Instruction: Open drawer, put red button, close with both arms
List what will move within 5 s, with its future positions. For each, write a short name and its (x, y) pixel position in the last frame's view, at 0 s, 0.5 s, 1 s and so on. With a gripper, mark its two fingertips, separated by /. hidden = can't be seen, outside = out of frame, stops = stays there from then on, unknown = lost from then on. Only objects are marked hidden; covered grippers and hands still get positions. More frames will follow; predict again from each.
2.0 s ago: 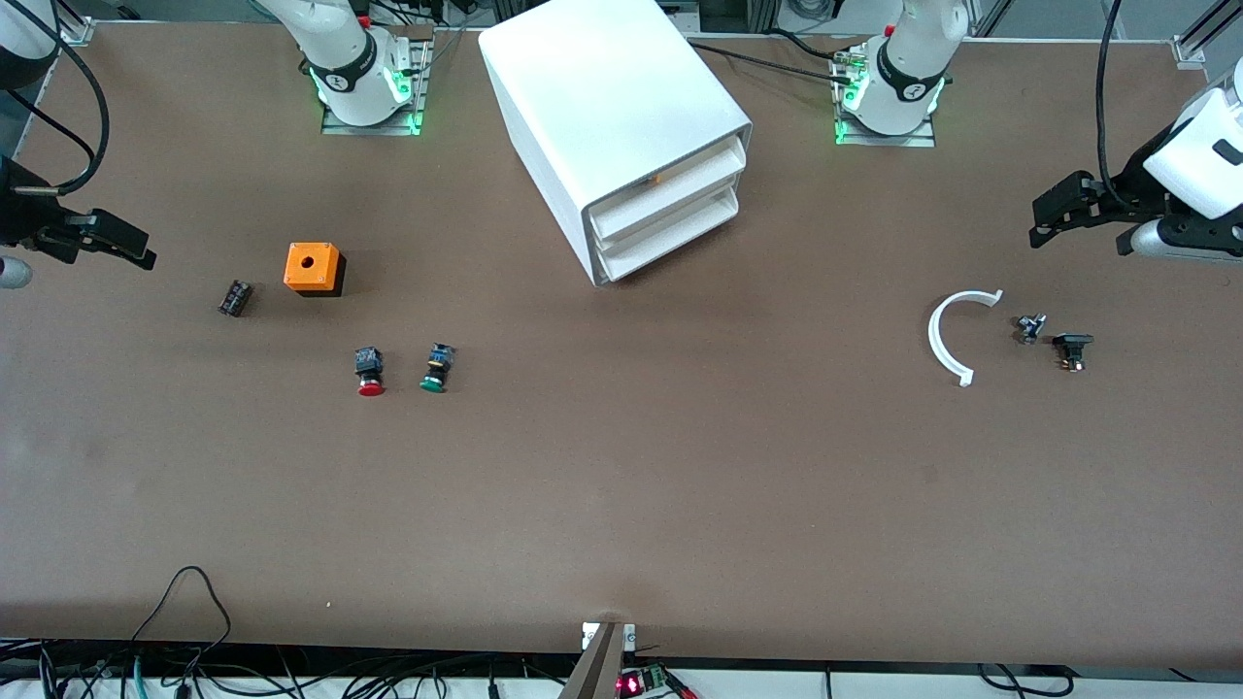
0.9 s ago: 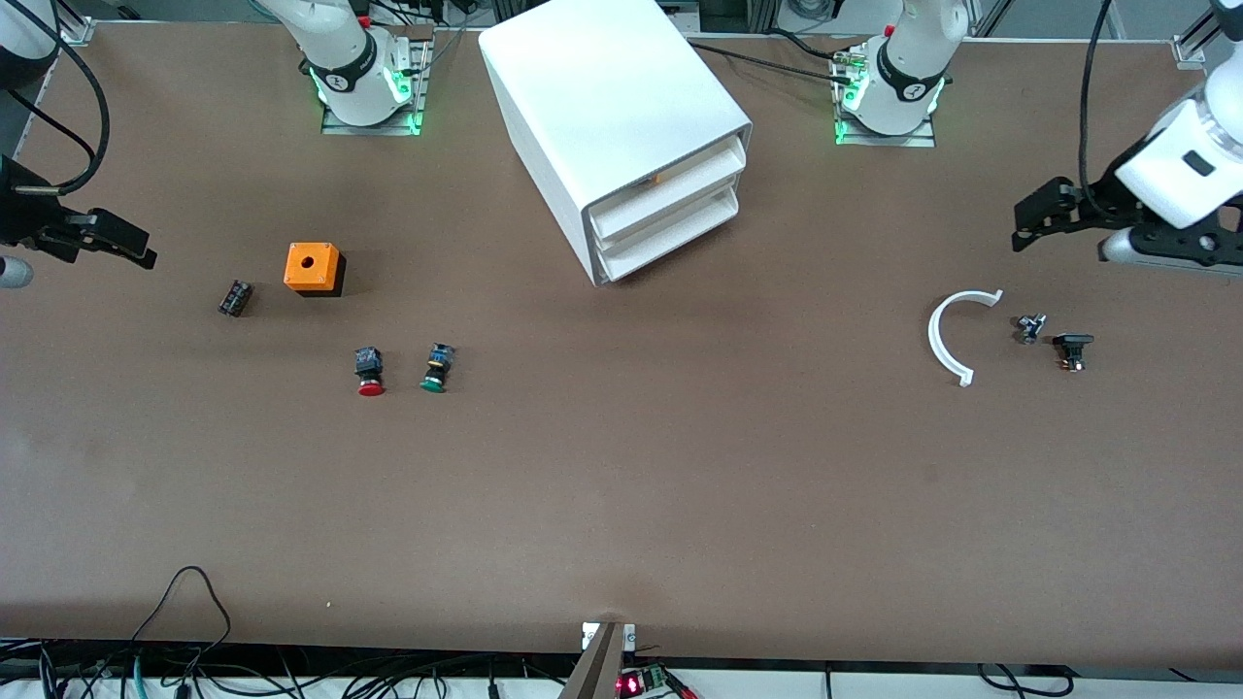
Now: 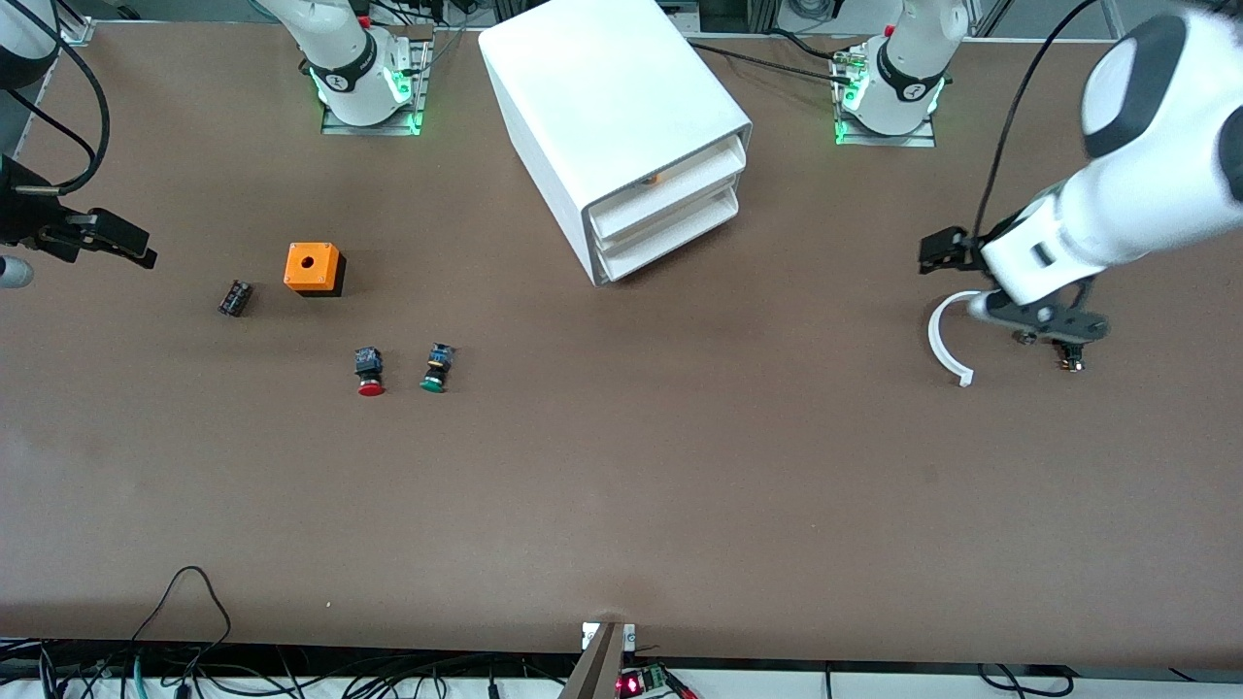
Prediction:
white drawer: (631, 159) (631, 159) (631, 159) (631, 159) (631, 159) (631, 159) (672, 213) (689, 240) stops
robot's left gripper: (928, 266)/(995, 281) (826, 271)/(875, 286) (739, 256)/(771, 268) (697, 217)/(723, 230) (672, 203)/(697, 215) (672, 207)/(686, 214) (718, 265)/(727, 269) (745, 296)/(766, 305) (842, 336)/(872, 348) (925, 293)/(976, 321) (1023, 239)/(1098, 269)
robot's right gripper: (78, 256)/(149, 262) (78, 255)/(149, 262) (76, 255)/(147, 261) (78, 255)/(149, 261) (80, 253)/(151, 259) (80, 253)/(151, 259) (83, 252)/(154, 258) (158, 292)/(223, 293) (250, 325)/(309, 321) (302, 352)/(355, 346) (326, 360)/(376, 351)

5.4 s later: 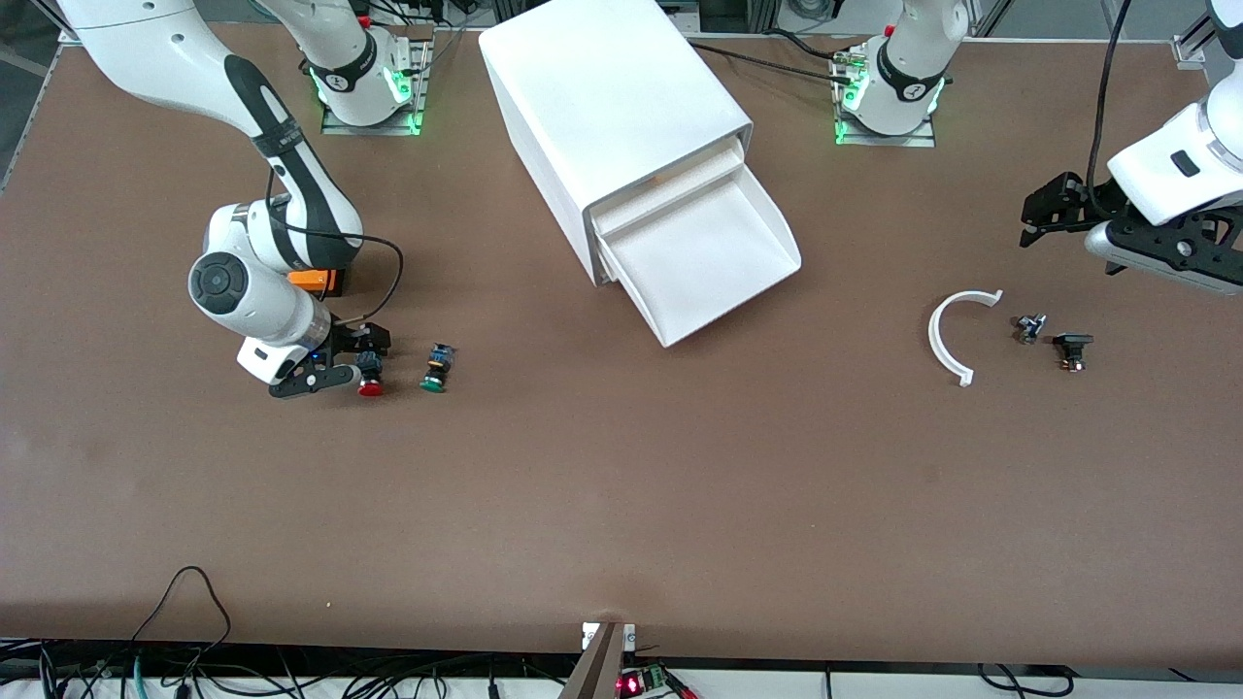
red push button: (369, 371) (369, 371) (371, 373) (375, 377) (380, 387) (385, 397) (495, 368) (598, 321) (645, 294) (681, 276) (687, 265)
robot's right gripper: (331, 362)/(380, 351) (335, 363)/(384, 351) (342, 365)/(387, 354) (363, 373)/(383, 367) (323, 396)/(348, 389) (341, 406)/(368, 393) (478, 375)/(498, 350) (578, 343)/(586, 317) (641, 302)/(640, 278) (670, 293)/(664, 271) (672, 285)/(665, 264)

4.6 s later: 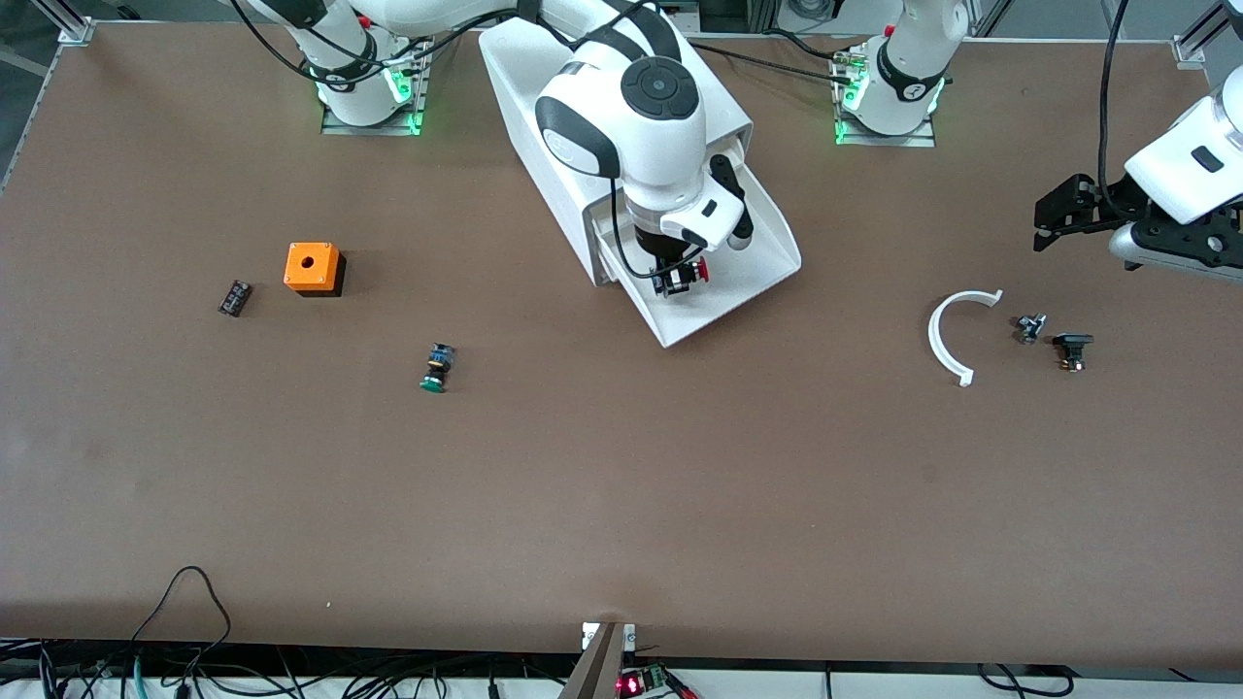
red push button: (686, 274) (688, 264) (695, 247) (693, 252) (693, 252) (693, 252) (693, 252) (687, 244) (672, 224) (660, 208) hidden
white drawer: (689, 241) (689, 241) (689, 241) (689, 241) (689, 241) (689, 241) (689, 241) (683, 232) (667, 209) (642, 175) (629, 157)
robot's left gripper: (1039, 245)/(1122, 263) (1039, 245)/(1122, 263) (1043, 245)/(1127, 262) (1037, 246)/(1121, 265) (1028, 262)/(1110, 281) (931, 311)/(1003, 328) (795, 347)/(852, 346) (764, 328)/(816, 323) (726, 300)/(776, 293) (690, 240)/(741, 237) (685, 230)/(736, 229)
robot's right gripper: (669, 294)/(663, 272) (674, 283)/(667, 261) (685, 265)/(676, 244) (684, 269)/(676, 248) (693, 280)/(682, 234) (602, 318)/(614, 259) (423, 390)/(476, 330) (312, 404)/(387, 376) (253, 359)/(325, 374) (113, 326)/(186, 355) (31, 280)/(104, 297)

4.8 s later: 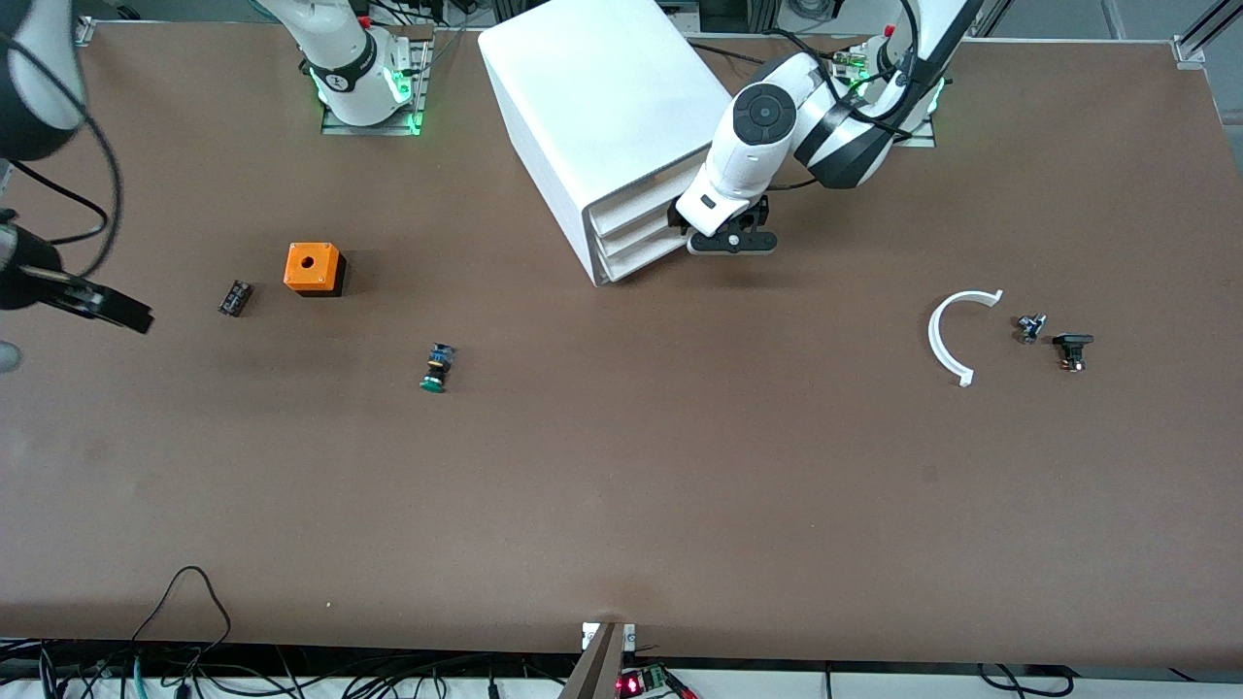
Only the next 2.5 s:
robot's left gripper: (684, 230)/(735, 229) (686, 231)/(737, 230) (774, 313)/(829, 303) (884, 323)/(950, 319) (1001, 263)/(1076, 256) (1028, 258)/(1102, 251)
robot's right gripper: (70, 303)/(146, 326) (37, 274)/(110, 289) (59, 244)/(130, 256) stops

